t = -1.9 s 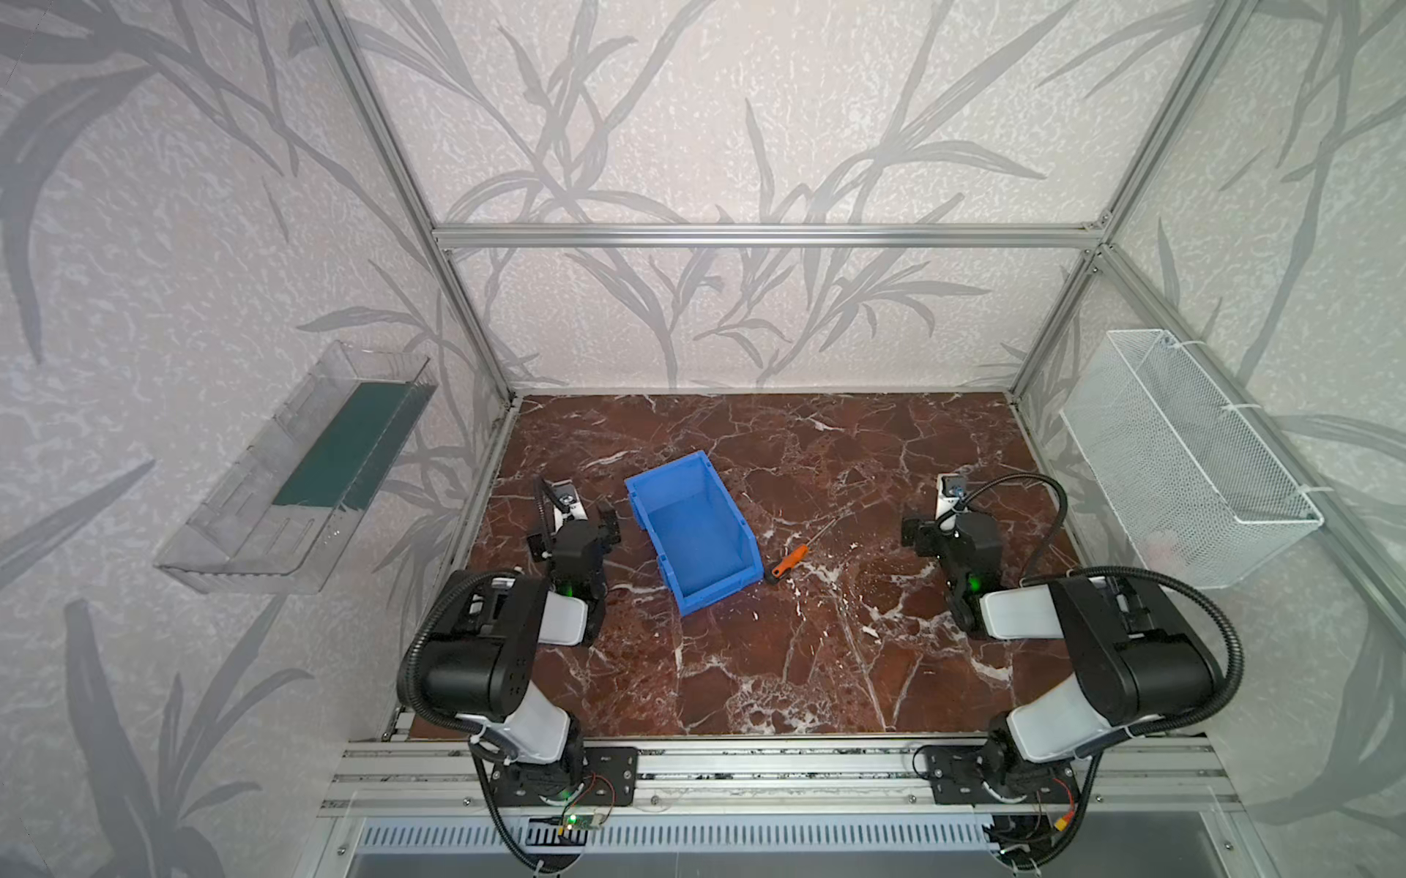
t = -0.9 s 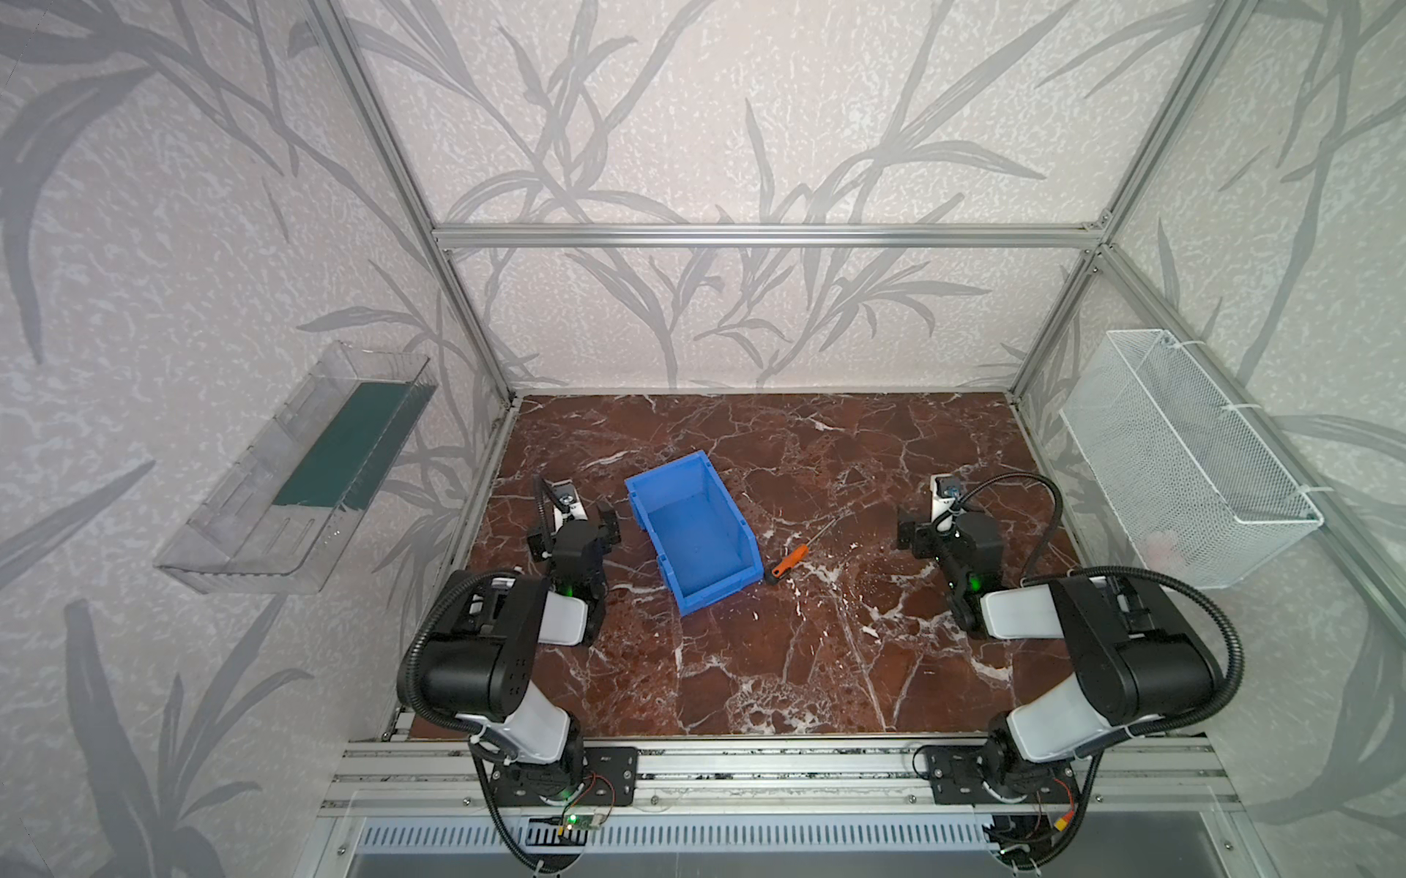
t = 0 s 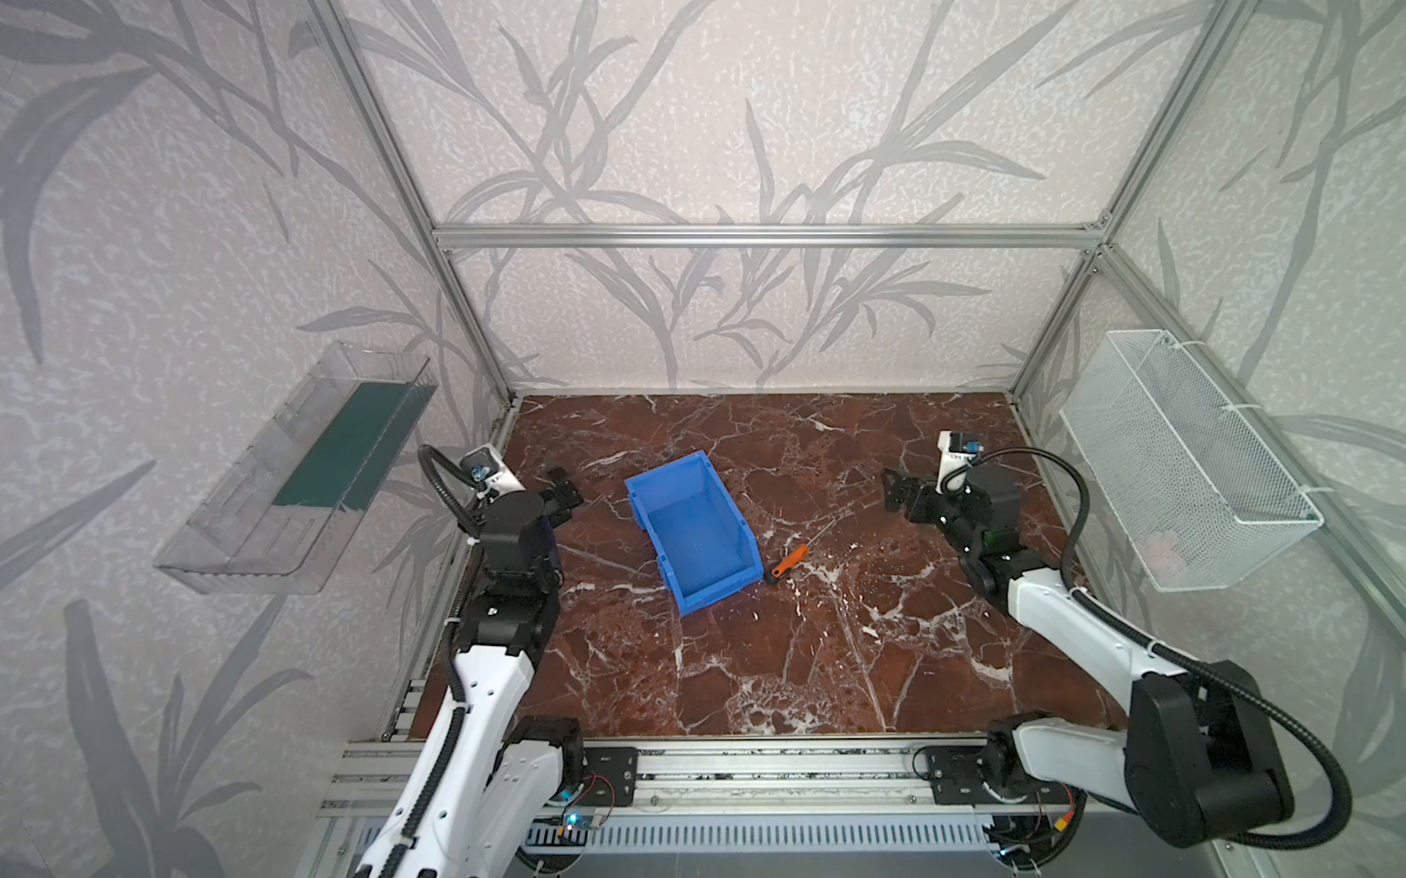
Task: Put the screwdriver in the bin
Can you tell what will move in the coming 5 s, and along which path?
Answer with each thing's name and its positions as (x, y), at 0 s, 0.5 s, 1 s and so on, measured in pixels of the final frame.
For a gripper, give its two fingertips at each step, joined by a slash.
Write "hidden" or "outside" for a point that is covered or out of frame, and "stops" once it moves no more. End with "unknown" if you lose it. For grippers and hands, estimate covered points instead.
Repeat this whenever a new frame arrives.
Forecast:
blue plastic bin: (694, 531) (694, 531) (701, 529) (727, 487) (742, 474) (762, 481) stops
robot's left gripper: (489, 490)/(550, 459) (585, 526)/(633, 500) (604, 544)/(651, 521) (636, 544)/(684, 526) (652, 543)/(701, 529) (658, 544)/(708, 532) (665, 551)/(711, 536) (690, 579)/(728, 555) stops
robot's right gripper: (881, 472)/(928, 474) (727, 529)/(766, 503) (743, 523)/(751, 519) (770, 485)/(776, 483) (786, 475)/(792, 473) (803, 496)/(819, 490) (814, 496)/(847, 493) (780, 582)/(817, 584) (765, 570)/(803, 575) (763, 560)/(803, 568) (800, 571)/(820, 575)

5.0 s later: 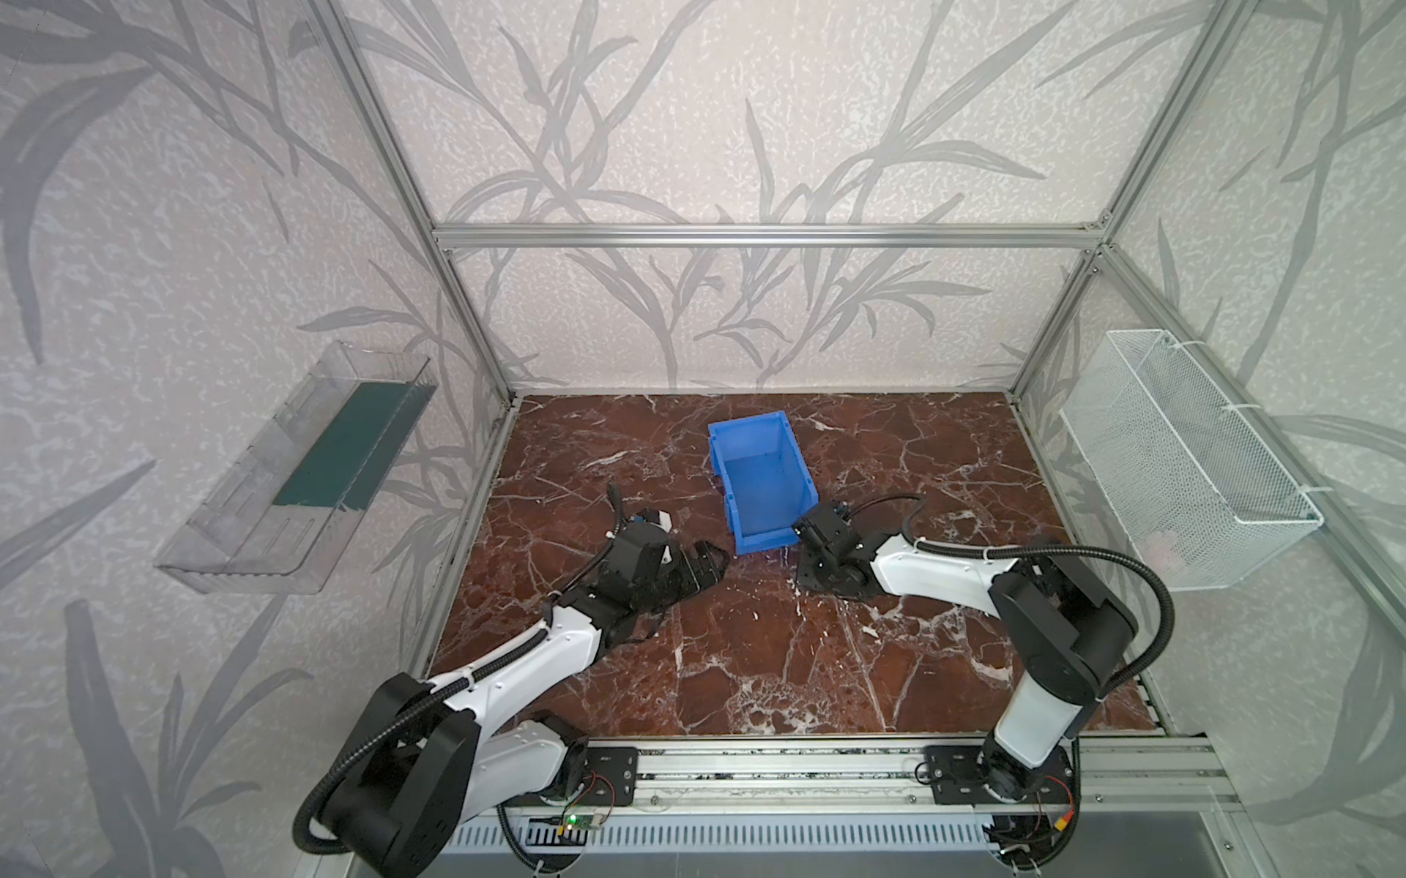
orange-handled screwdriver: hidden hidden (883, 479) (793, 463) (767, 487) hidden (760, 505) stops
robot's left gripper: (689, 580)/(729, 558) (698, 574)/(739, 554) (711, 544)/(754, 528) (709, 525)/(748, 505) (702, 530)/(739, 507) (701, 534)/(736, 511) (687, 533)/(723, 511) (624, 508)/(670, 483) (537, 520)/(592, 492) (515, 516)/(567, 492) (532, 511)/(585, 497)
robot's right gripper: (805, 571)/(823, 576) (882, 575)/(897, 581) (874, 512)/(890, 515) (790, 488)/(804, 491) (759, 508)/(772, 514) (750, 506)/(762, 514) (746, 499)/(765, 513) (754, 442)/(796, 462) (877, 478)/(933, 485) (923, 519)/(982, 526) (906, 511)/(963, 510)

